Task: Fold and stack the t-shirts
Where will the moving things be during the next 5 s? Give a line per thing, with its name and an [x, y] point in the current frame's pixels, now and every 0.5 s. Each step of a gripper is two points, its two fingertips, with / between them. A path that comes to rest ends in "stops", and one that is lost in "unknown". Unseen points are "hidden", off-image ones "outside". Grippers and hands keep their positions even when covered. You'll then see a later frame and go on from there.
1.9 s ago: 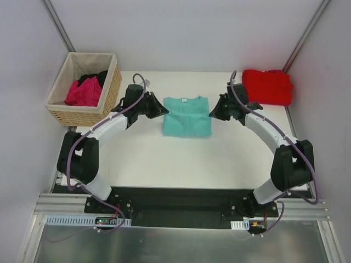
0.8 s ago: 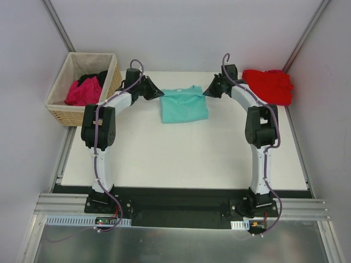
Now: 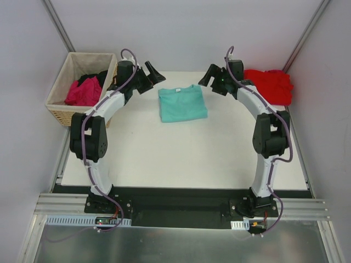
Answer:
teal t-shirt: [183, 104] [183, 104] [183, 104] [181, 115] [179, 127] [176, 145] [178, 148] stops
robot's left gripper: [154, 86]/[166, 79] [169, 98]/[179, 90] [171, 102]/[180, 94] [169, 110]/[179, 102] [165, 126]/[175, 119] [162, 153]/[173, 148] [160, 141]/[172, 138] [151, 142]/[165, 137] [149, 141]/[162, 136] stops
robot's right gripper: [199, 84]/[212, 90] [196, 88]/[209, 94] [191, 94]/[203, 101] [187, 101]/[199, 108] [184, 121]/[196, 126] [179, 151]/[193, 153] [184, 145]/[201, 145] [199, 137]/[217, 137] [199, 141]/[208, 141] [198, 139]/[202, 139] [199, 140]/[199, 140]

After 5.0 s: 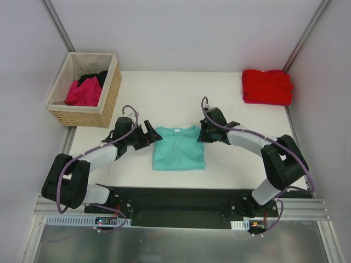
teal t-shirt: [179, 149] [179, 149] [179, 149] [178, 150] [178, 150] [178, 150] [178, 150] [178, 148] [179, 146] [180, 141] [181, 135]
robot's left gripper: [150, 143]/[162, 138] [151, 135]/[158, 133] [150, 134]/[157, 132] [151, 137]/[156, 135] [154, 137]/[157, 135] [155, 135]/[159, 134] [157, 135]/[157, 134] [157, 135]/[158, 135] [158, 128]/[158, 128] [158, 124]/[158, 124] [158, 118]/[158, 118]
robot's right gripper: [199, 140]/[199, 140] [198, 139]/[198, 139] [198, 139]/[198, 139] [199, 141]/[199, 141] [199, 142]/[199, 142] [199, 142]/[199, 142] [199, 142]/[199, 142] [201, 141]/[201, 141] [201, 135]/[201, 135] [202, 127]/[202, 127] [203, 122]/[203, 122]

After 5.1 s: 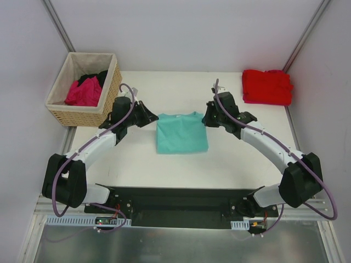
teal t-shirt: [182, 134] [183, 132] [184, 127] [182, 126] [180, 122] [178, 119] [176, 120] [173, 121] [173, 124] [172, 127] [172, 127]
robot's left gripper: [158, 117]/[158, 117] [159, 119]/[159, 119] [161, 118]/[161, 118] [158, 117]/[159, 117] [158, 117]/[159, 117] [157, 118]/[158, 118] [144, 116]/[157, 109] [161, 118]/[172, 111] [175, 125]/[184, 117] [164, 146]/[175, 141] [154, 135]/[166, 134]
robot's right gripper: [203, 120]/[203, 120] [201, 116]/[201, 116] [196, 106]/[196, 106] [189, 100]/[189, 100] [182, 100]/[183, 100] [179, 100]/[194, 101] [186, 86]/[202, 86] [187, 102]/[203, 103] [195, 106]/[210, 107] [196, 111]/[212, 113] [183, 118]/[198, 117]

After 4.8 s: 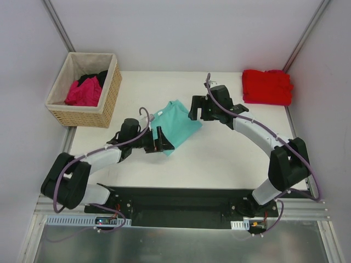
teal t-shirt: [172, 127] [172, 127] [173, 128] [178, 135] [182, 141] [183, 142] stops
robot's left gripper: [163, 149]/[174, 147] [142, 132]/[154, 129] [141, 137]/[154, 132] [142, 137]/[154, 132] [143, 139]/[154, 133] [147, 130]/[158, 123] [150, 128]/[161, 122] stops
robot's right gripper: [189, 116]/[206, 115] [178, 121]/[192, 121] [182, 127]/[195, 128] [184, 144]/[199, 144] [187, 156]/[203, 155] [179, 125]/[196, 123] [186, 126]/[202, 126] [188, 127]/[204, 127] [191, 125]/[205, 126] [193, 128]/[202, 129] [200, 128]/[200, 128]

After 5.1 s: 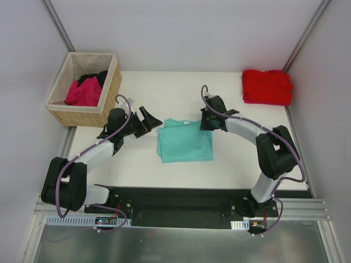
teal t-shirt: [185, 141] [194, 139] [198, 142] [198, 142] [198, 143] [197, 143] [196, 143] [196, 143] [198, 142] [199, 139] [201, 139]
robot's left gripper: [151, 129]/[162, 122] [151, 129]/[162, 122] [151, 128]/[162, 122] [160, 127]/[170, 120] [178, 120]/[183, 118] [173, 126]/[179, 124] [174, 124]/[178, 123] [177, 125]/[179, 124] [181, 125]/[181, 125] [186, 112]/[186, 112] [195, 115]/[196, 115]
robot's right gripper: [201, 128]/[201, 128] [208, 123]/[208, 123] [217, 134]/[217, 134] [218, 136]/[218, 136] [217, 136]/[217, 136] [216, 135]/[216, 135] [216, 135]/[216, 135] [215, 135]/[215, 135] [218, 134]/[218, 134] [223, 132]/[223, 132] [228, 138]/[228, 138]

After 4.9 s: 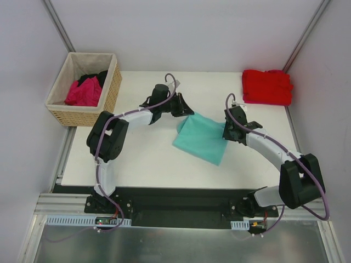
teal t-shirt: [201, 139] [202, 141] [202, 141] [202, 141] [202, 141] [201, 142] [195, 150] [191, 153] stops
robot's left gripper: [194, 113]/[194, 112] [192, 121]/[202, 117] [183, 122]/[196, 118] [169, 133]/[182, 128] [188, 138]/[199, 134] [184, 147]/[194, 142] [176, 159]/[186, 154] [173, 166]/[185, 162] [159, 139]/[174, 135] [157, 149]/[172, 144] [158, 143]/[173, 137]
robot's right gripper: [227, 136]/[227, 136] [225, 140]/[232, 142] [215, 129]/[234, 132] [200, 136]/[218, 137] [212, 132]/[231, 134] [217, 135]/[236, 137] [218, 135]/[237, 137] [215, 138]/[233, 140] [207, 141]/[225, 142] [205, 140]/[223, 140] [205, 142]/[222, 142]

